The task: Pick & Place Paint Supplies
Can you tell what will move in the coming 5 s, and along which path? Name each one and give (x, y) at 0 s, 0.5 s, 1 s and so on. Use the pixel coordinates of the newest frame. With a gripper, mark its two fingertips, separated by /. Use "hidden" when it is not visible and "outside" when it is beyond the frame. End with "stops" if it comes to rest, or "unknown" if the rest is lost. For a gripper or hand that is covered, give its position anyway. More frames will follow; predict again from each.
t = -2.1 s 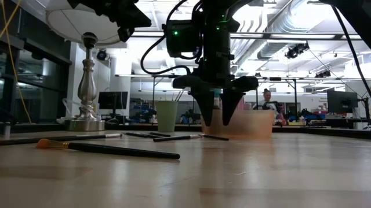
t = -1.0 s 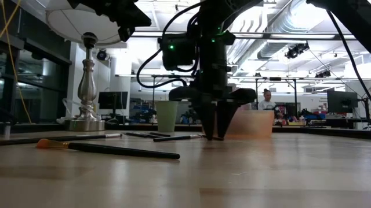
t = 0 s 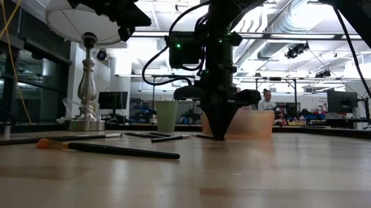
thin black paintbrush: (208, 137) (210, 130) (212, 124) (213, 117) (203, 69) (188, 22) (180, 3) (177, 3) (175, 3) (172, 2) (167, 22)
robot's left gripper: (152, 22)/(151, 20) (152, 22)/(151, 20) (152, 22)/(151, 20) (152, 22)/(151, 20) (155, 16)/(155, 14) outside outside outside outside outside (165, 8)/(165, 7)
robot's right gripper: (224, 152)/(225, 152) (222, 142)/(222, 142) (221, 137)/(222, 137) (217, 118)/(217, 118) (209, 63)/(209, 63) (192, 23)/(192, 23) (181, 2)/(181, 2) outside outside (171, 0)/(171, 0) outside/(192, 9)

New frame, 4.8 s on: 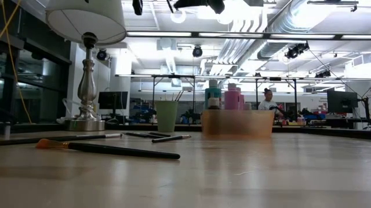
thin black paintbrush: (168, 2) (166, 48) (170, 75) (171, 91) (171, 107) (171, 110) stops
robot's left gripper: outside (169, 38)/(169, 38) (172, 66)/(173, 66) (168, 75)/(170, 75) (168, 70)/(174, 69) (165, 34)/(168, 28) (152, 17)/(153, 9) (148, 11)/(149, 1) stops
robot's right gripper: outside/(174, 3) outside/(204, 5) outside/(205, 4) outside/(205, 4) outside/(205, 4) outside/(200, 6) outside/(190, 19) (177, 46)/(176, 52) (193, 107)/(181, 104) (192, 123)/(178, 120) (194, 133)/(180, 130)

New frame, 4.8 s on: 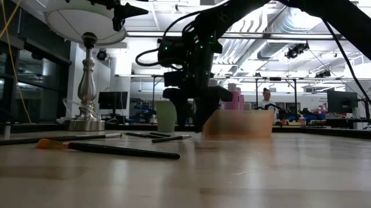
black paintbrush with silver ferrule: (171, 139) (171, 139) (170, 139) (164, 138) (164, 138) (165, 137) (172, 125) (176, 105) (177, 88) stops
robot's left gripper: (148, 12)/(149, 1) (147, 15)/(148, 4) (147, 15)/(148, 4) (147, 16)/(148, 5) (147, 16)/(148, 5) (147, 16)/(148, 5) (147, 16)/(148, 5) (149, 25)/(150, 15) (157, 41)/(154, 18) (158, 64)/(156, 46) (159, 86)/(159, 76)
robot's right gripper: (194, 130)/(181, 128) (195, 137)/(181, 134) (198, 138)/(189, 137) (198, 139)/(196, 139) (199, 140)/(199, 140) (201, 137)/(201, 137) (201, 124)/(201, 124) (207, 97)/(207, 97) (210, 86)/(210, 86) stops

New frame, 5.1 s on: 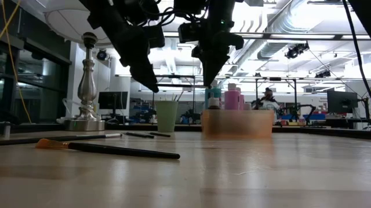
black paintbrush with silver ferrule: (177, 86) (173, 83) (170, 81) (168, 80) (168, 80) (168, 80) (169, 83) (169, 84) (181, 76) (187, 62) (167, 61)
robot's left gripper: (160, 88)/(159, 78) (174, 86)/(176, 76) (182, 81)/(185, 72) (182, 79)/(183, 72) (179, 81)/(177, 73) (180, 80)/(179, 75) (179, 78)/(179, 76) (178, 78)/(178, 77) (190, 70)/(190, 70) (192, 58)/(192, 58) (168, 58)/(168, 58)
robot's right gripper: (207, 85)/(207, 85) (203, 84)/(203, 84) (202, 83)/(202, 83) (200, 82)/(200, 82) (200, 82)/(200, 82) (200, 81)/(200, 81) (200, 81)/(200, 81) (200, 81)/(200, 81) (210, 49)/(209, 51) (234, 8)/(235, 13) (253, 5)/(254, 10)

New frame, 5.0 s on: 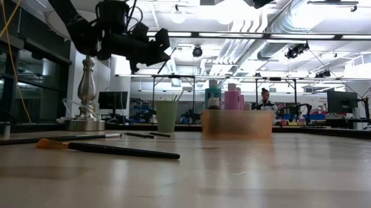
black paintbrush with silver ferrule: (167, 61) (165, 75) (171, 82) (169, 90) (164, 98) (164, 98) (167, 110) stops
robot's left gripper: (168, 58)/(168, 58) (167, 72)/(167, 72) (175, 77)/(175, 77) (168, 87)/(168, 87) (168, 94)/(168, 94) (167, 95)/(170, 94) (166, 95)/(170, 94) (174, 70)/(176, 67) (169, 51)/(170, 47) (163, 29)/(164, 25) (161, 25)/(163, 19)
robot's right gripper: (253, 5)/(254, 10) (245, 5)/(248, 10) (245, 5)/(248, 10) (245, 6)/(248, 10) (245, 6)/(248, 10) (245, 6)/(248, 10) (245, 6)/(248, 10) (245, 6)/(248, 10) (246, 0)/(248, 8) outside (278, 12)/(277, 25)

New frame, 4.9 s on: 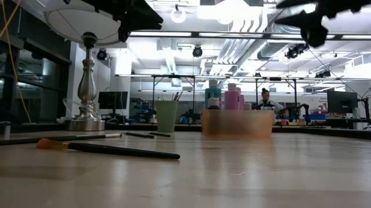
robot's left gripper: (162, 24)/(164, 19) (158, 26)/(159, 19) (157, 21)/(158, 14) (158, 24)/(159, 17) (158, 27)/(159, 20) (156, 29)/(158, 22) (156, 29)/(158, 22) (143, 39)/(144, 32) (110, 40)/(108, 31) (57, 57)/(46, 49) (64, 100)/(33, 91)
robot's right gripper: (276, 4)/(274, 17) (285, 30)/(282, 45) (289, 58)/(288, 66) (287, 70)/(287, 70) (284, 76)/(284, 76) (291, 60)/(291, 60) (295, 46)/(295, 46) stops

